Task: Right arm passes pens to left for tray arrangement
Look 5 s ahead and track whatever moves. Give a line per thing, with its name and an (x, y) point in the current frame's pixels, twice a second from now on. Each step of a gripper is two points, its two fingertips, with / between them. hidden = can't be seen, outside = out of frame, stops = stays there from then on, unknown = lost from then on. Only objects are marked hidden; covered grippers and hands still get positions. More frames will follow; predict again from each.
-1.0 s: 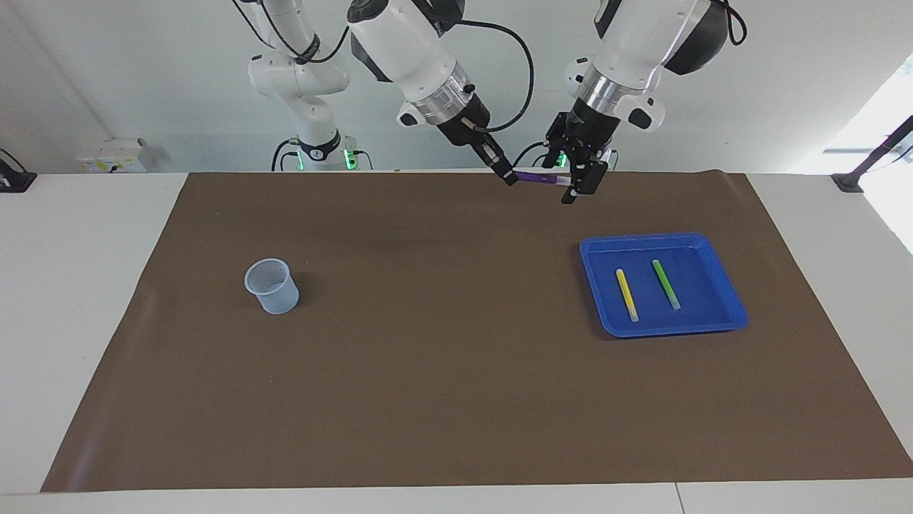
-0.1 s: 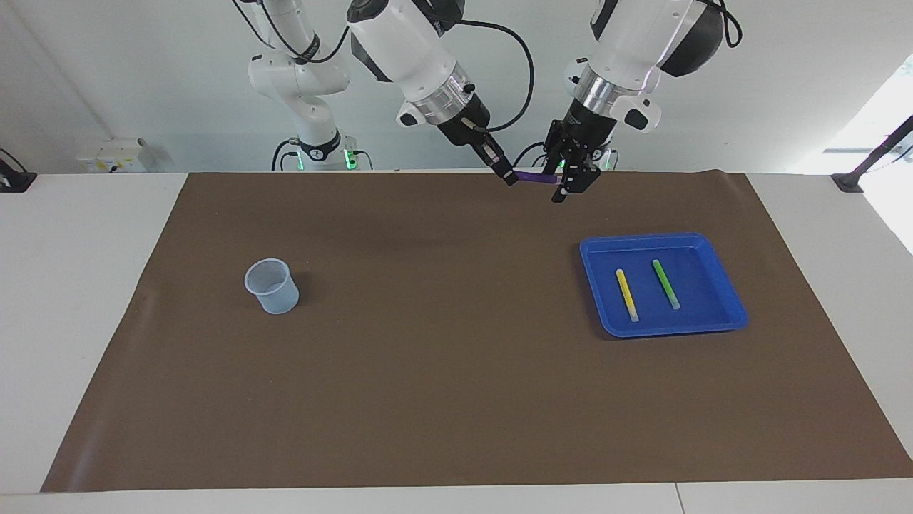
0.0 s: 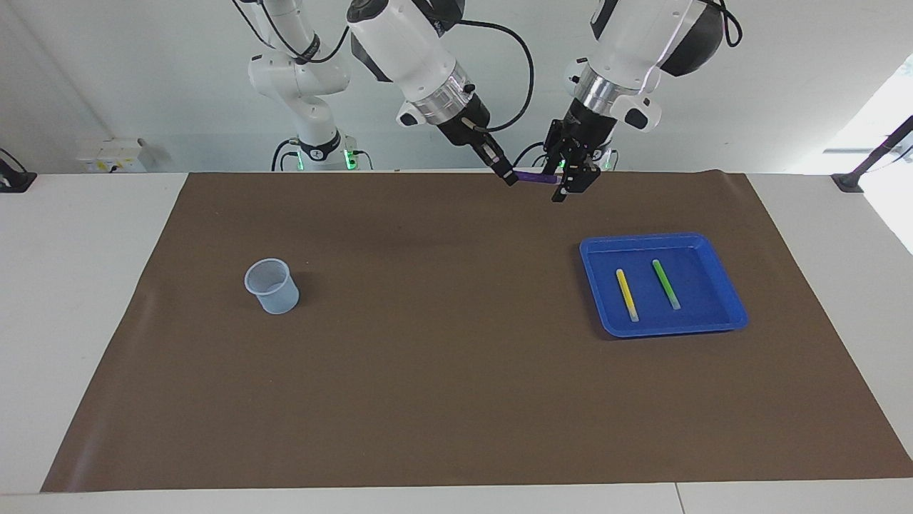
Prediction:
purple pen: (541, 178) (541, 180) (541, 181) (549, 184) (599, 199) (662, 219) (690, 252) (695, 269) (694, 277) stops
robot's left gripper: (558, 201)/(546, 180) (552, 193)/(547, 185) (551, 191)/(548, 185) (554, 193)/(550, 187) (612, 210)/(609, 204) (678, 230)/(679, 225) (698, 264)/(703, 262) (695, 286)/(701, 285) (693, 287)/(706, 285) (689, 287)/(722, 281) (696, 278)/(732, 273)
robot's right gripper: (511, 177)/(514, 181) (511, 179)/(514, 183) (511, 180)/(514, 184) (495, 175)/(512, 193) (403, 198)/(434, 214) (288, 222)/(332, 230) (208, 224)/(257, 228) (190, 207)/(241, 212) (194, 199)/(246, 203) stops

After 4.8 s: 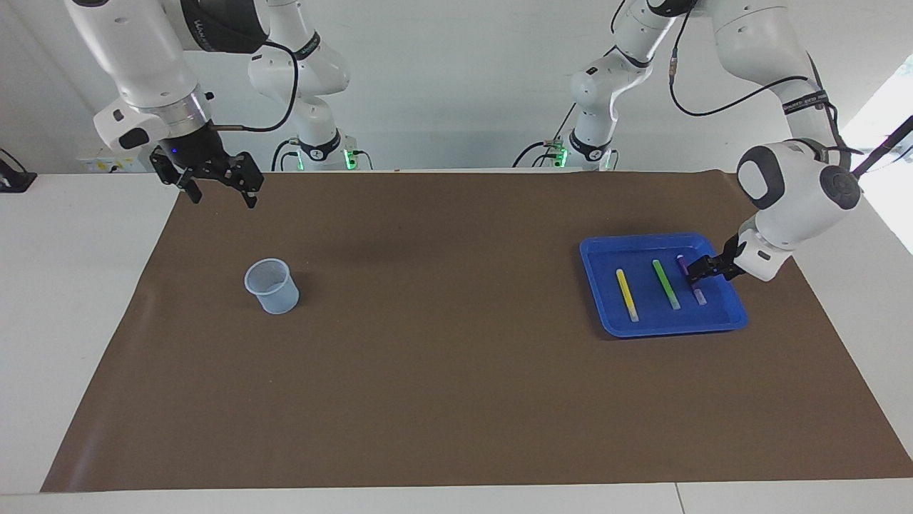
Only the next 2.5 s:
robot's left gripper: (694, 282)/(728, 277) (686, 268)/(724, 263) (674, 226)/(717, 222) (680, 187)/(723, 182) stops

